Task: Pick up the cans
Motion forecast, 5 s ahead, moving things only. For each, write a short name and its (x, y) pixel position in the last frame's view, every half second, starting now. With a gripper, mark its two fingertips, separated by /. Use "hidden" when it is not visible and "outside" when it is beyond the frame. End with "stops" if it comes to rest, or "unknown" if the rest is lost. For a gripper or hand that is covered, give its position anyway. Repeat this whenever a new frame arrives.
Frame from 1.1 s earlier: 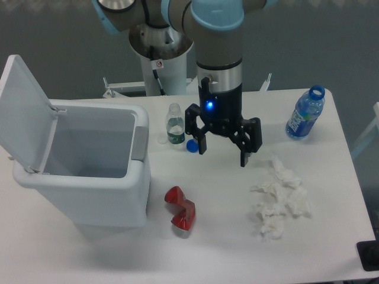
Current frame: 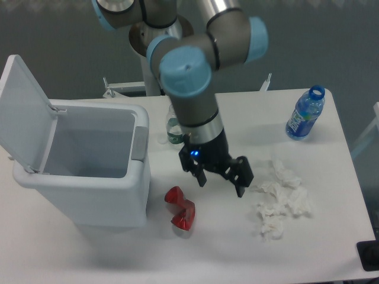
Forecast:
white lidded trash bin: (77, 153) (77, 153) (74, 154) (68, 158) stops
gripper: (239, 194)/(204, 185) (226, 208)/(192, 200) (220, 218)/(188, 207) (215, 225)/(184, 213) (222, 223)/(188, 216) (208, 219)/(176, 211) (207, 224)/(175, 215) (205, 225)/(174, 214) (200, 225)/(169, 215) (199, 225)/(169, 215) (202, 227)/(173, 215)

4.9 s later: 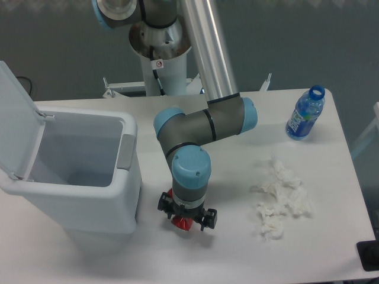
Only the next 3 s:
crushed red can: (181, 208) (182, 208) (185, 208) (186, 208) (187, 208) (191, 206) (203, 199)
gripper: (202, 226)/(172, 215) (203, 227)/(174, 216) (207, 226)/(181, 216) (206, 226)/(182, 216) (204, 226)/(184, 217) (204, 225)/(185, 217) (220, 218)/(200, 210)

